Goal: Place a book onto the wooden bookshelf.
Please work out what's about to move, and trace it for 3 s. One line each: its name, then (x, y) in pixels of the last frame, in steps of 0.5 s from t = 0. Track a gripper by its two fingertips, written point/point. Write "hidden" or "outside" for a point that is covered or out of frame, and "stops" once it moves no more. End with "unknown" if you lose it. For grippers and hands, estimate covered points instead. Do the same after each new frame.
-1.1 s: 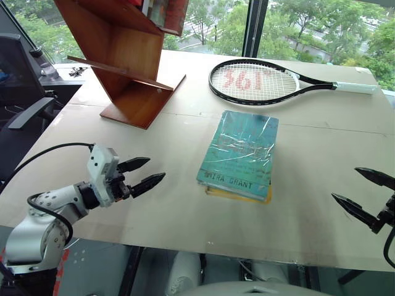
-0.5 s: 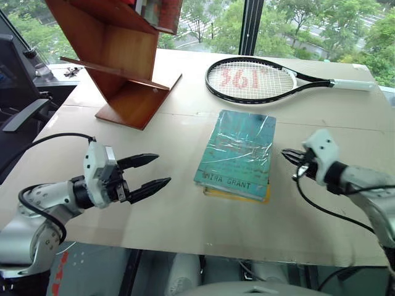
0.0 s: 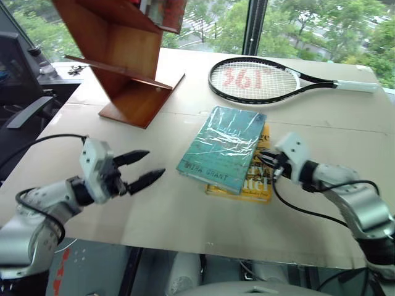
teal plastic-wrapped book: (224, 148) (220, 148) (229, 147) (219, 120) (202, 36) (124, 52) (116, 60)
left gripper: (149, 152)/(165, 170) (184, 138)/(177, 148) (218, 142)/(209, 149) (199, 124)/(195, 129) (166, 50)/(162, 56) (93, 43)/(93, 53) (70, 36)/(80, 54)
right gripper: (259, 152)/(257, 156) (304, 157)/(288, 189) (316, 170)/(293, 205) (315, 158)/(293, 192) (312, 127)/(293, 159) (297, 121)/(281, 157) (295, 125)/(279, 160)

